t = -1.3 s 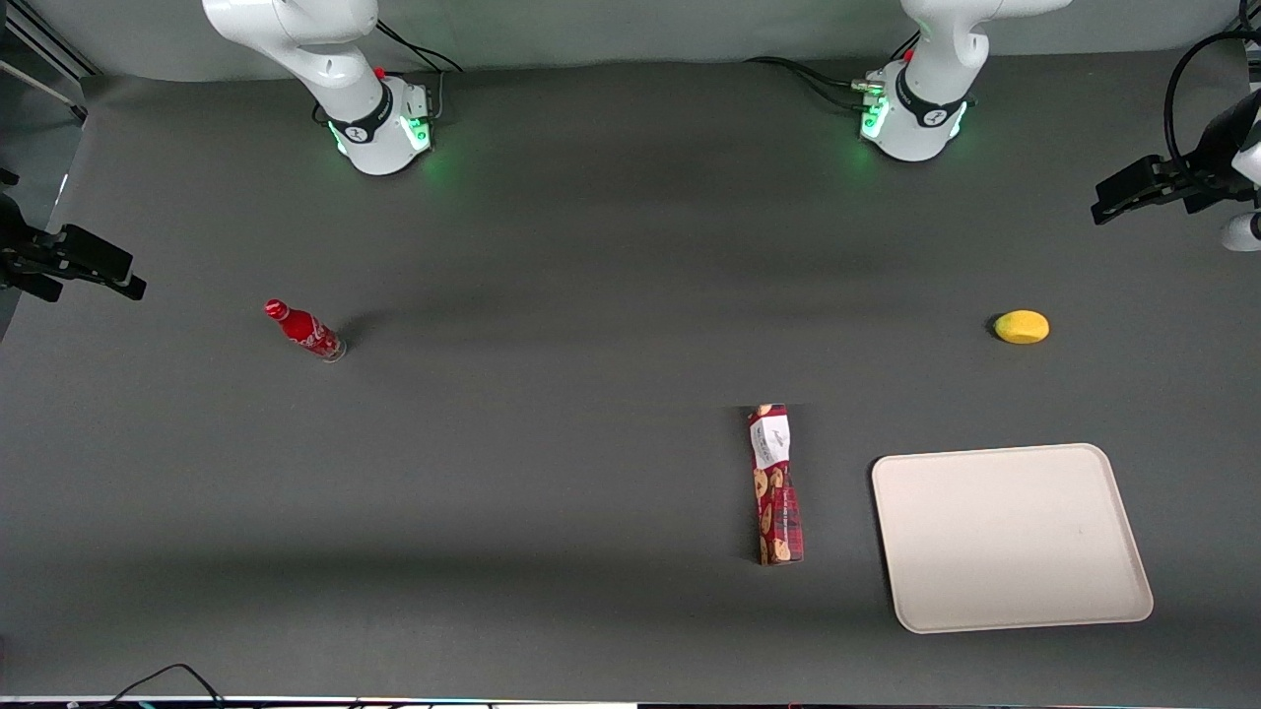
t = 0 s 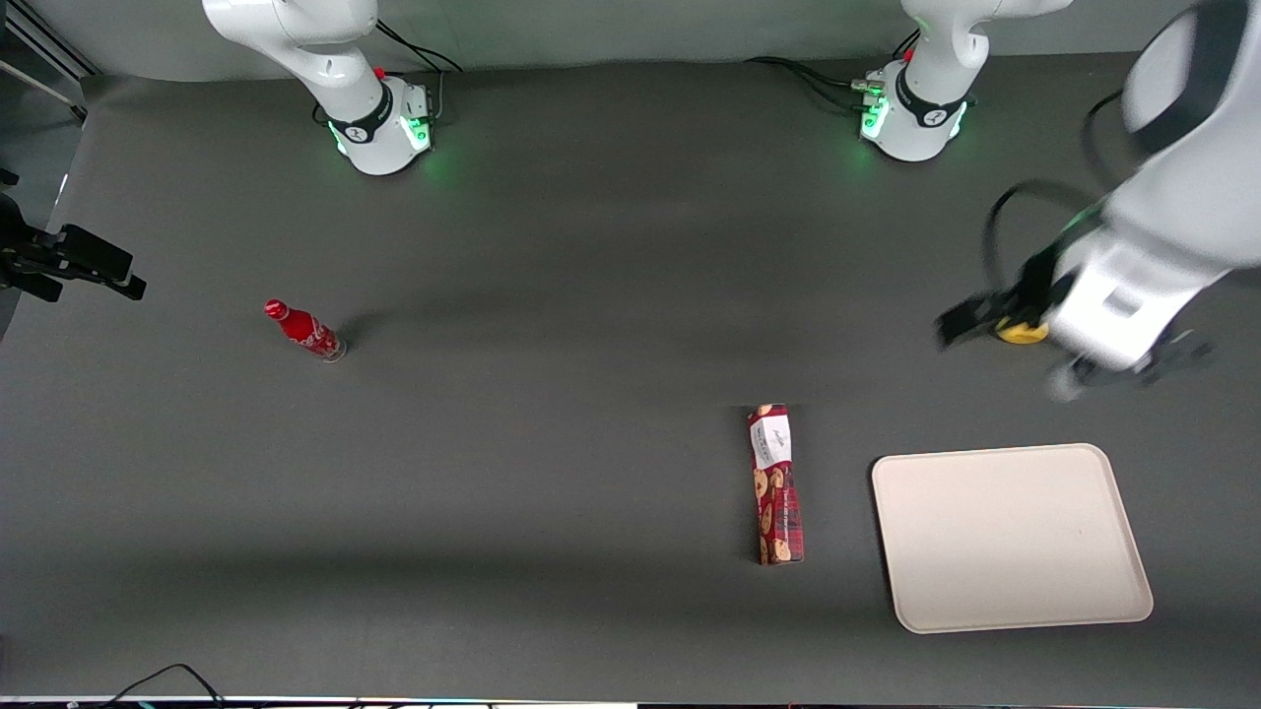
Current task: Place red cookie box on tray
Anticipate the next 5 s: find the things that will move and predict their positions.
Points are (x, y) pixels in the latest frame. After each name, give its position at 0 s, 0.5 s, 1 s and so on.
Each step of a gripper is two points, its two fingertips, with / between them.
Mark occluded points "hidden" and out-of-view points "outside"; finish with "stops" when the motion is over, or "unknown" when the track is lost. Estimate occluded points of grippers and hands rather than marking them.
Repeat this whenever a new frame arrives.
red cookie box: (774, 484) (774, 484) (774, 484) (772, 487) (775, 491) (825, 482) (975, 445) (1162, 426) (1199, 454) (1155, 496) (1122, 530)
gripper: (944, 339)/(1019, 321) (804, 471)/(859, 450) (757, 497)/(805, 477) (753, 493)/(792, 479) (766, 491)/(779, 486) (824, 481)/(836, 475) (936, 438)/(950, 431) (1156, 418)/(1175, 413) (1194, 480)/(1213, 477) (1119, 513)/(1134, 510) (1108, 520)/(1125, 517)

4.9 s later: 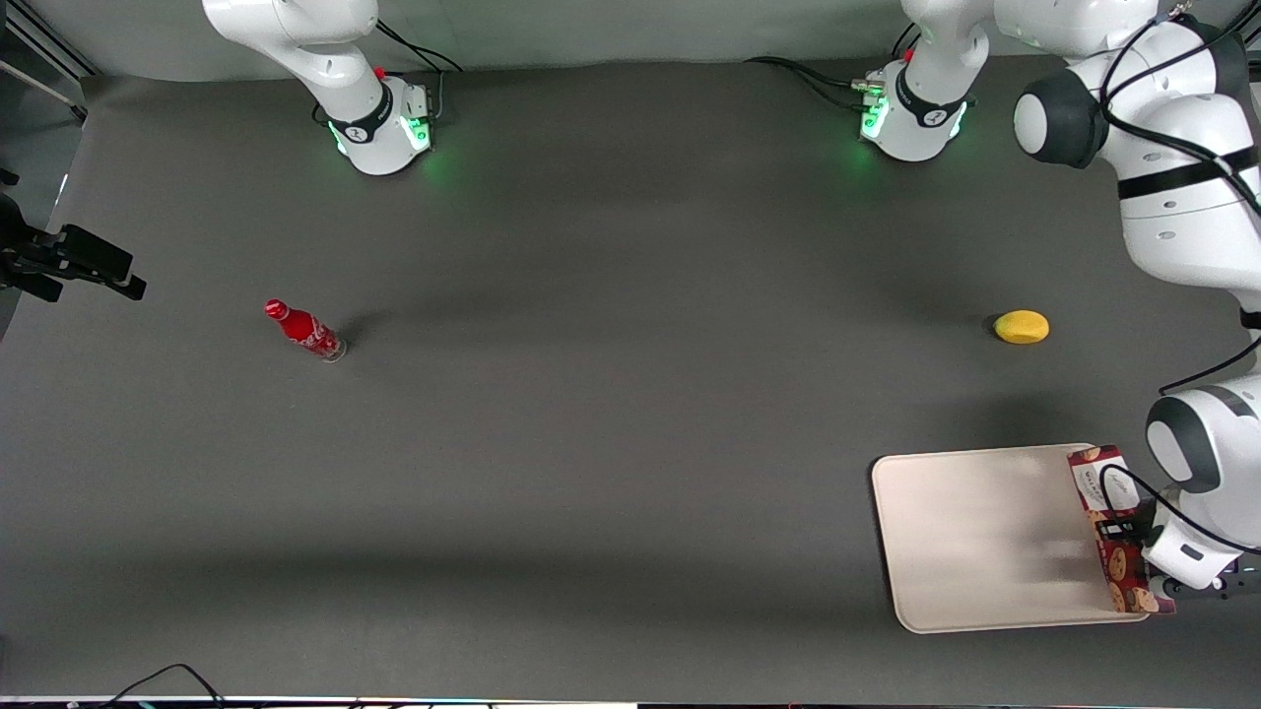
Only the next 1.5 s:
gripper: (1111, 518)/(1125, 516) (1112, 507)/(1168, 500) (1189, 443)/outside (1155, 298)/(1246, 299)

